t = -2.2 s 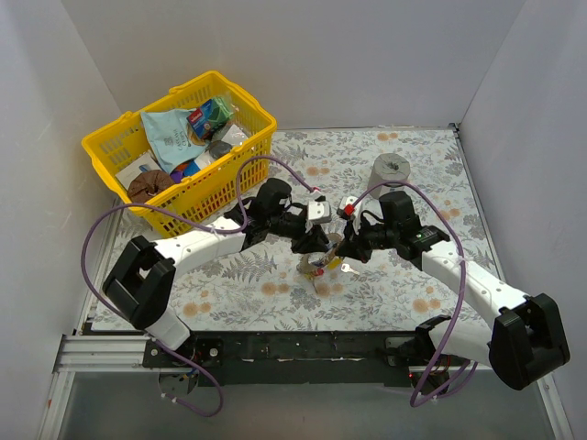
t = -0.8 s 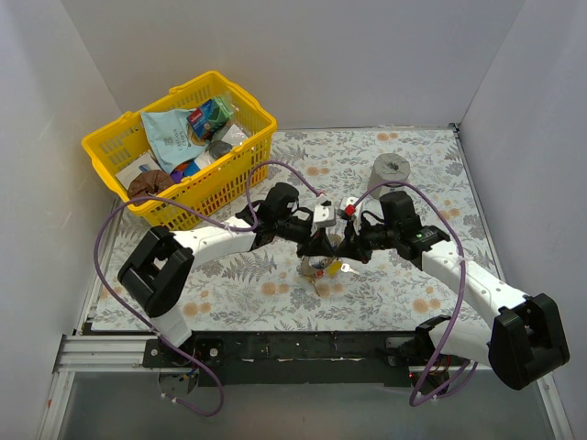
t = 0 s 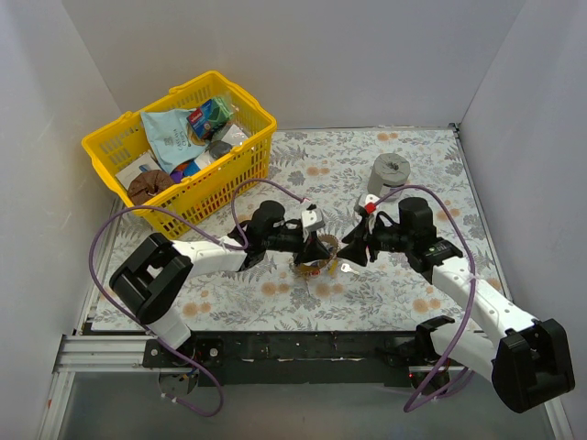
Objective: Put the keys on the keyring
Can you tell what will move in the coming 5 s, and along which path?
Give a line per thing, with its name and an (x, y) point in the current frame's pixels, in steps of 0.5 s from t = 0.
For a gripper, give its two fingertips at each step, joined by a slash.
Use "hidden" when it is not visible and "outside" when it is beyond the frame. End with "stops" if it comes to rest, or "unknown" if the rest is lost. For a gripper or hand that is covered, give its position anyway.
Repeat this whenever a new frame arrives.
large metal keyring with tagged keys: (316, 254) (316, 254) (317, 255) (317, 255) (317, 255) (317, 256) (317, 257) (317, 258) (317, 258) (317, 258) (329, 256)
key with yellow tag: (332, 265) (332, 259) (333, 257) (334, 259) (336, 261) (338, 261) (340, 262) (340, 262) (341, 262) (342, 262) (340, 254)
robot's left gripper: (330, 255)/(330, 257) (331, 247)/(332, 248) (332, 248)/(332, 249) (330, 245)/(331, 247) (330, 246)/(330, 247) (327, 239)/(328, 248) (330, 236)/(330, 242) (333, 246)/(332, 252) (336, 247)/(336, 248) (336, 248)/(336, 249) (335, 241)/(335, 242)

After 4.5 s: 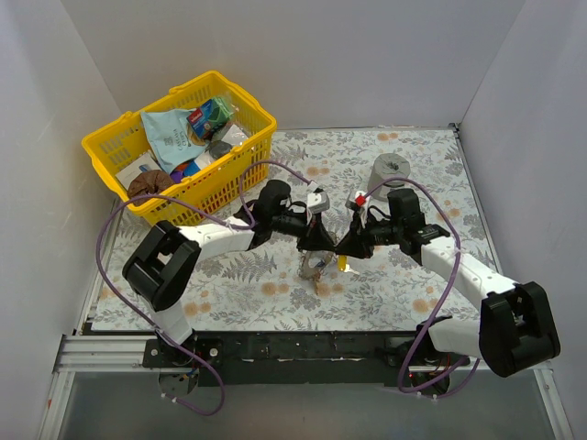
large metal keyring with tagged keys: (317, 258) (329, 256) (333, 255) (330, 254) (329, 254) (328, 255) (328, 255) (328, 255) (327, 255) (325, 256) (320, 261)
key with yellow tag: (342, 262) (340, 254) (339, 251) (336, 252) (333, 255) (334, 258) (333, 258) (333, 258) (332, 258) (332, 261) (334, 268)
robot's right gripper: (334, 250)/(334, 248) (338, 245)/(341, 238) (337, 241)/(339, 237) (337, 241)/(337, 241) (334, 244)/(334, 244) (333, 247)/(336, 236) (335, 244)/(336, 239) (334, 243)/(334, 242) (334, 243)/(334, 243) (334, 244)/(334, 244) (334, 252)/(334, 252)

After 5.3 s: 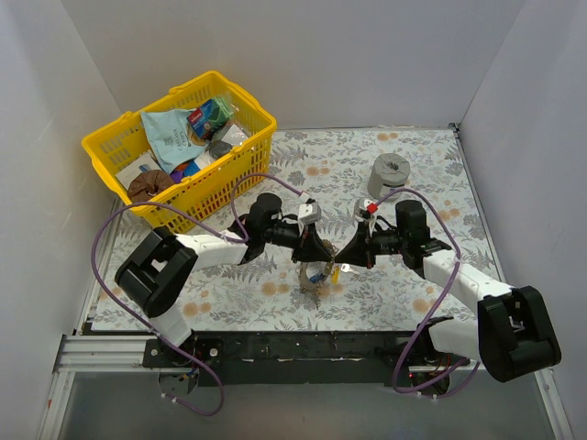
key with yellow tag: (336, 273) (336, 275) (337, 276) (338, 277) (338, 277) (335, 277) (323, 281) (319, 292) (326, 284) (331, 277) (327, 276)
robot's right gripper: (334, 258)/(334, 258) (334, 261)/(334, 261) (332, 261)/(332, 261) (334, 262)/(334, 262) (334, 261)/(334, 261) (334, 260)/(335, 259) (332, 261)/(335, 255) (331, 264)/(333, 258) (331, 267)/(331, 265) (329, 266)/(329, 266) (325, 266)/(325, 266)

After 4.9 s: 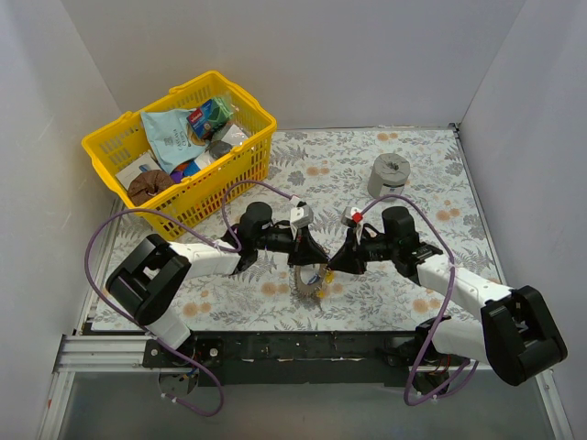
key with yellow tag: (328, 276) (324, 278) (325, 295) (320, 300) (314, 297) (315, 289) (325, 271) (334, 276) (335, 280) (331, 283) (330, 283)
robot's right gripper: (326, 266)/(326, 265) (320, 268)/(320, 267) (323, 271)/(326, 262) (326, 267)/(334, 251) (323, 262)/(329, 248) (321, 261)/(321, 259) (321, 259)/(321, 259) (329, 266)/(329, 266) (333, 267)/(333, 267) (333, 267)/(333, 267) (332, 272)/(336, 262)

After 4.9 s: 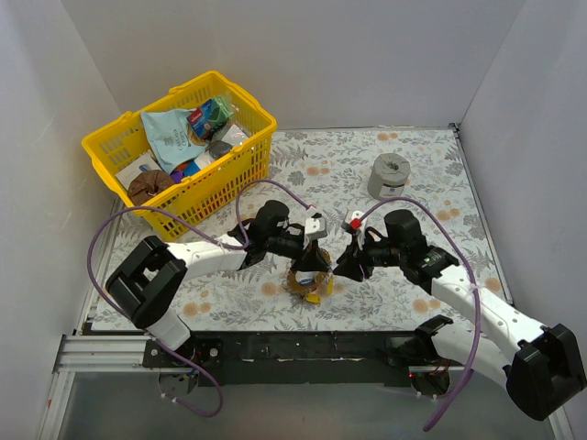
key with yellow tag: (329, 285) (333, 271) (330, 273) (332, 275) (331, 274) (329, 274) (328, 274) (325, 280) (335, 292) (339, 287) (339, 287)
robot's left gripper: (329, 268)/(329, 270) (331, 259)/(331, 261) (331, 260)/(331, 261) (331, 259)/(331, 260) (331, 260)/(331, 261) (331, 260)/(331, 262) (331, 261)/(331, 263) (326, 261)/(326, 263) (322, 259)/(323, 263) (315, 247)/(323, 268) (297, 229)/(319, 248)

